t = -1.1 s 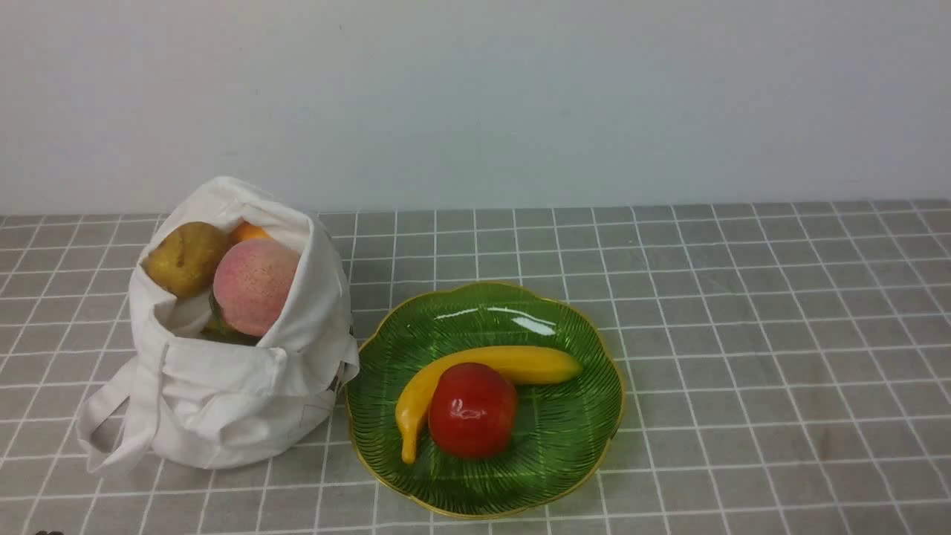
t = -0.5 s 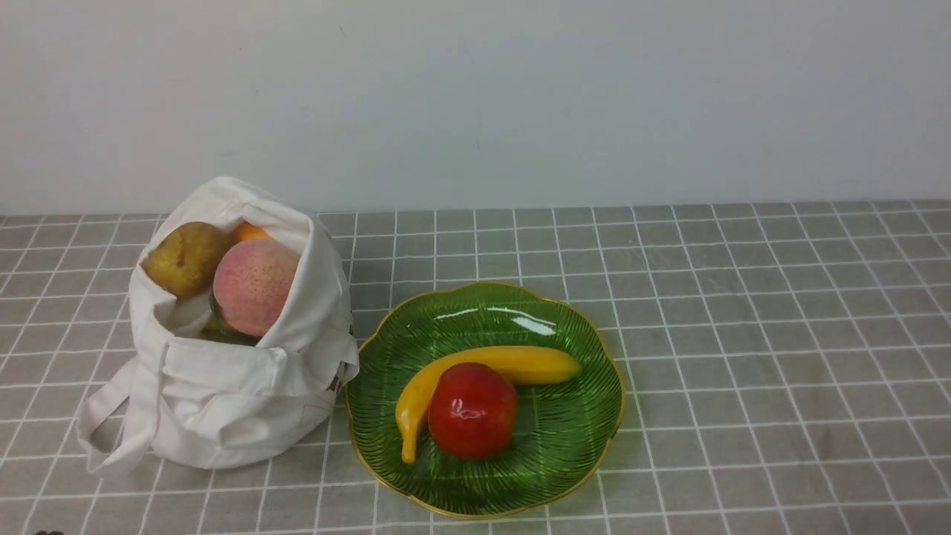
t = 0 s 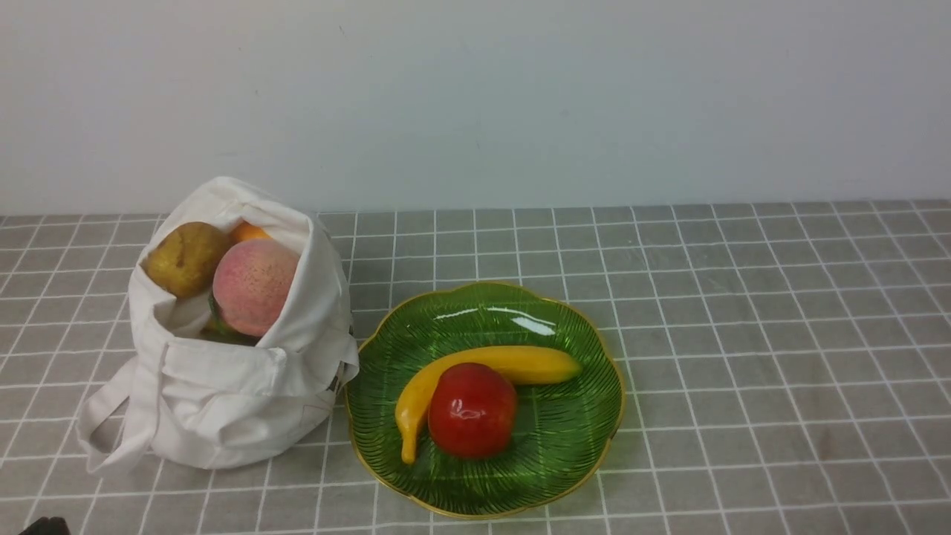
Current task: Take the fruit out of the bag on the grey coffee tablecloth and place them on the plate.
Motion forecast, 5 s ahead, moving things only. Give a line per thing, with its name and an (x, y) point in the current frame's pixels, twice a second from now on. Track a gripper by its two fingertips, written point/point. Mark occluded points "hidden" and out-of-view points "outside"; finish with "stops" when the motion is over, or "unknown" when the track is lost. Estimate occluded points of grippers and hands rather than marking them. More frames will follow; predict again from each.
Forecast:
brown pear: (186, 259) (186, 259) (186, 259) (186, 259) (181, 262) (177, 266) (160, 229) (298, 196) (442, 288) (463, 327) (504, 330)
robot's left gripper: outside (36, 469)/(36, 469) outside (101, 232)/(101, 232) (156, 225)/(195, 231) (160, 243)/(217, 253) (140, 214)/(189, 224) (288, 169)/(335, 171) (435, 278)/(472, 291) (422, 305)/(473, 327) (372, 88)/(373, 88)

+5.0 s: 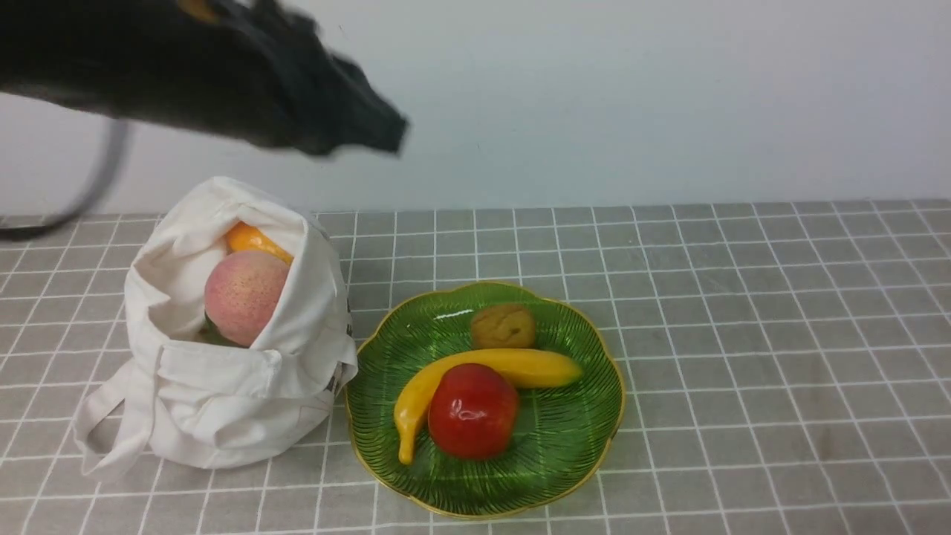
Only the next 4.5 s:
robot's left gripper: (388, 126)/(389, 127) outside outside outside outside outside stops

